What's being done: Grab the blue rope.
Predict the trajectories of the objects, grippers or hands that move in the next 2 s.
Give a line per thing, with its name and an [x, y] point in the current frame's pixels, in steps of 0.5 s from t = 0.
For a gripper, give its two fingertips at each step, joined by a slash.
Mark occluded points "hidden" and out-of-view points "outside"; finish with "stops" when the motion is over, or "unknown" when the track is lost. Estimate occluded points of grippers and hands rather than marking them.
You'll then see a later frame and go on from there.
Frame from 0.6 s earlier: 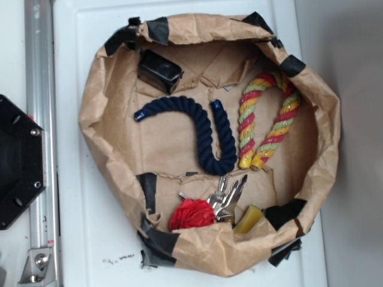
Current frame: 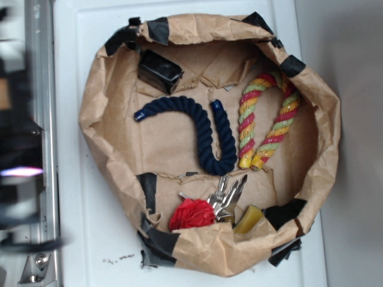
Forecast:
dark blue rope: [197, 131] [197, 131] [197, 131] [208, 132] [221, 146]
multicolored twisted rope: [267, 118] [267, 118] [267, 118] [270, 120] [276, 130]
black robot gripper: outside [130, 88]/[142, 132] [183, 105]/[215, 127] [201, 121]/[232, 141] [220, 141]/[234, 149]

